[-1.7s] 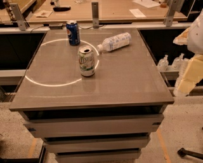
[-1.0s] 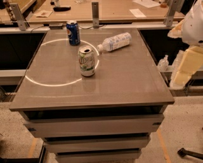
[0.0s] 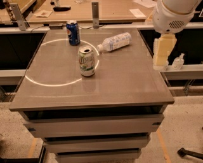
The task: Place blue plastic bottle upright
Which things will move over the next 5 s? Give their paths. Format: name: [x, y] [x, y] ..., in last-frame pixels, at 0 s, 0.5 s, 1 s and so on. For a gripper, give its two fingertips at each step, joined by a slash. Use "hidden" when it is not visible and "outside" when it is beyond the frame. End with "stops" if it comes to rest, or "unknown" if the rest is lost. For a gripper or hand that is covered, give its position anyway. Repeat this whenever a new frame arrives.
robot gripper: [159, 69]/[156, 62] [154, 64]/[153, 56] [151, 59]/[149, 51] [147, 52]/[144, 44] [141, 41]/[138, 33] [138, 40]/[134, 33] [134, 39]/[130, 32] [132, 40]/[127, 33] [130, 45]/[125, 38] [127, 49]/[123, 41] [125, 51]/[120, 43]

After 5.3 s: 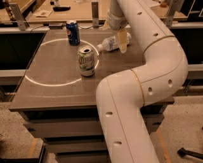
clear plastic bottle with blue label: [116, 42] [116, 42] [116, 42] [116, 42] [116, 42] [116, 43] [117, 43] [119, 45] [119, 45] [120, 45] [121, 46]
robot gripper: [124, 52]/[119, 44] [126, 53]/[118, 42] [131, 54]/[116, 39] [134, 54]/[114, 37] [136, 52]/[115, 37] [131, 51]/[115, 39] [124, 47]/[116, 40] [121, 46]/[117, 42] [121, 46]/[117, 42] [123, 47]/[116, 41] [128, 50]/[115, 40]

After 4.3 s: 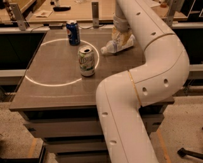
clear plastic bottle with blue label: [119, 45] [120, 45] [122, 46] [122, 46] [121, 46] [120, 45] [123, 36] [128, 25] [125, 24] [120, 26] [117, 25]
robot gripper: [121, 46]/[117, 42] [126, 49]/[116, 40] [132, 51]/[114, 39] [133, 53]/[113, 39] [124, 53]/[112, 42] [118, 52]/[110, 43] [120, 43]/[113, 32] [125, 31]/[118, 18] [122, 28]/[117, 14] [117, 27]/[114, 14] [115, 24]/[112, 12]

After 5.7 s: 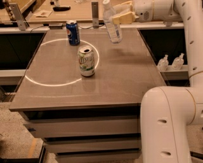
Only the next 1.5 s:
clear plastic bottle with blue label: [113, 24] [114, 27] [114, 31] [113, 33]
robot gripper: [112, 20]/[111, 11] [113, 24]/[112, 14] [113, 28]/[112, 18] [113, 30]/[112, 20]

